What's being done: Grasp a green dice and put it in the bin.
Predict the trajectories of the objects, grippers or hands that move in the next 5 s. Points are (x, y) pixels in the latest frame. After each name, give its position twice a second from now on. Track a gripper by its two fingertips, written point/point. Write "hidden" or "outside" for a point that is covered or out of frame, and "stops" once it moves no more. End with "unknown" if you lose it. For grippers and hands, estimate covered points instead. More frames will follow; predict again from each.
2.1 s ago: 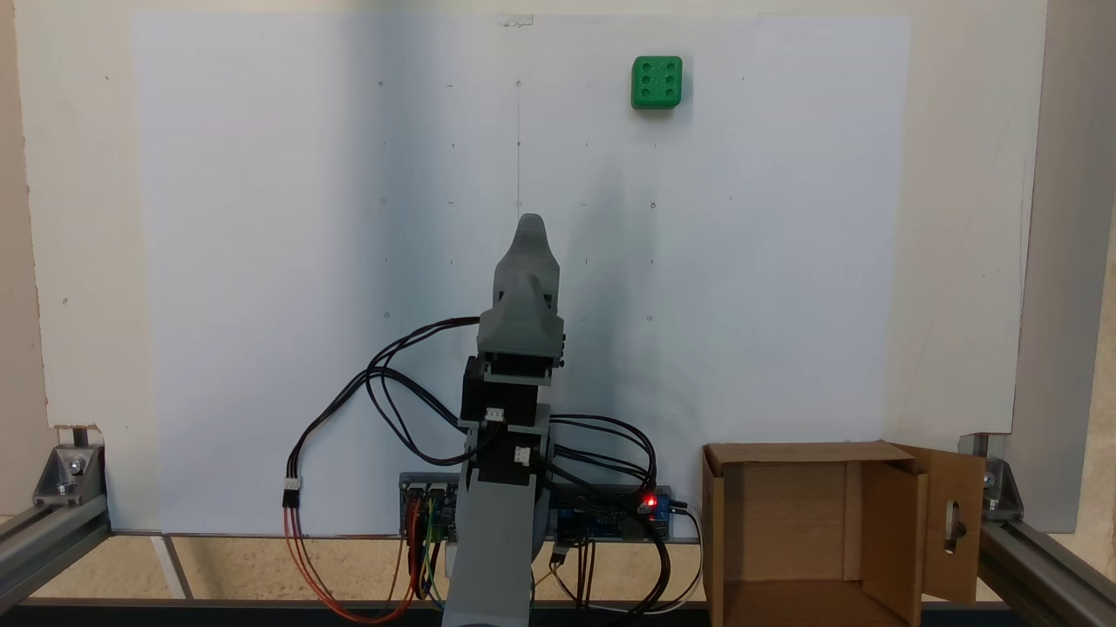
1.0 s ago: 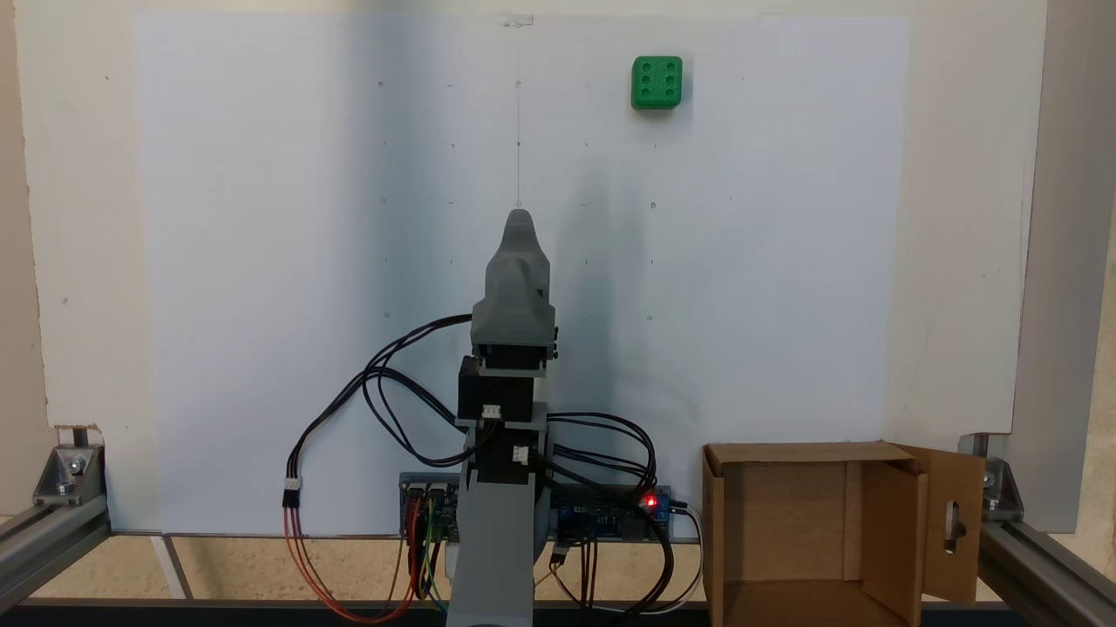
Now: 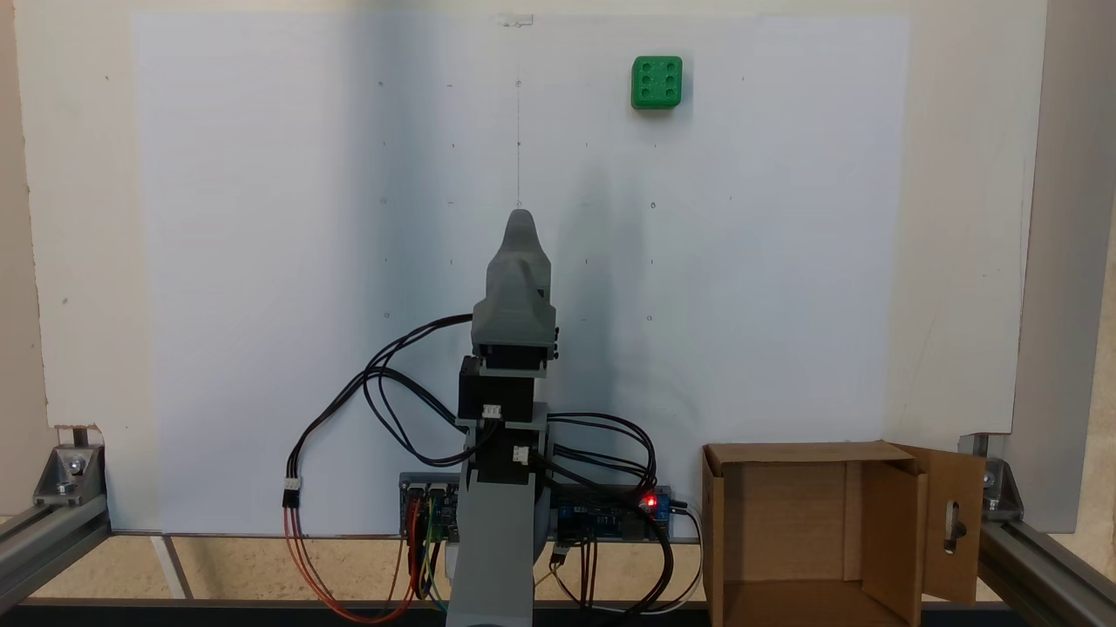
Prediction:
gripper: (497, 330)/(505, 273) (498, 308)/(505, 261) (508, 199)/(513, 208) (536, 162)/(534, 207) (578, 168)/(564, 228) (644, 65)/(615, 147) outside/(692, 82) outside/(698, 75) outside/(701, 60) outside/(665, 46) outside/(678, 45)

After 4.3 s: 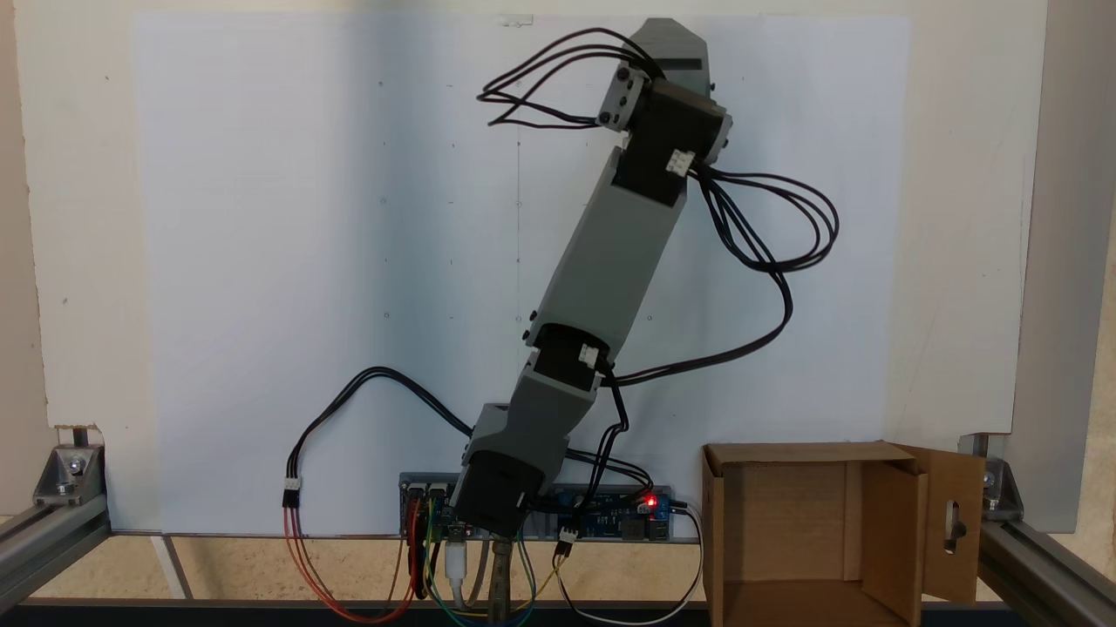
green dice: hidden hidden hidden hidden hidden (656, 87) (656, 96) hidden hidden hidden (849, 514)
gripper: outside/(673, 51) outside/(671, 42) outside/(679, 47) outside/(669, 58) outside/(674, 53) outside/(683, 49) (691, 6)/(687, 45) (707, 86)/(699, 126) (965, 399)/(921, 414) (942, 574)/(899, 573) (966, 573)/(897, 571)

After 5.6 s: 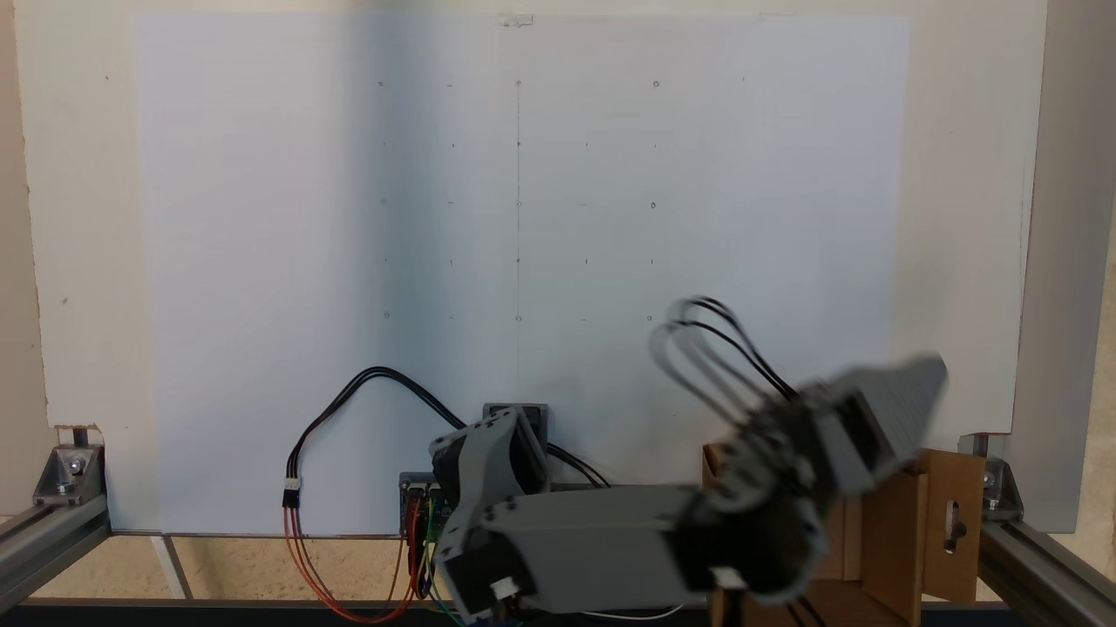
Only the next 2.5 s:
gripper: (1045, 356)/(940, 375) (531, 74)/(533, 143) (493, 141)/(503, 175) (498, 157)/(509, 169) (502, 226)/(512, 220) (492, 331)/(504, 274)

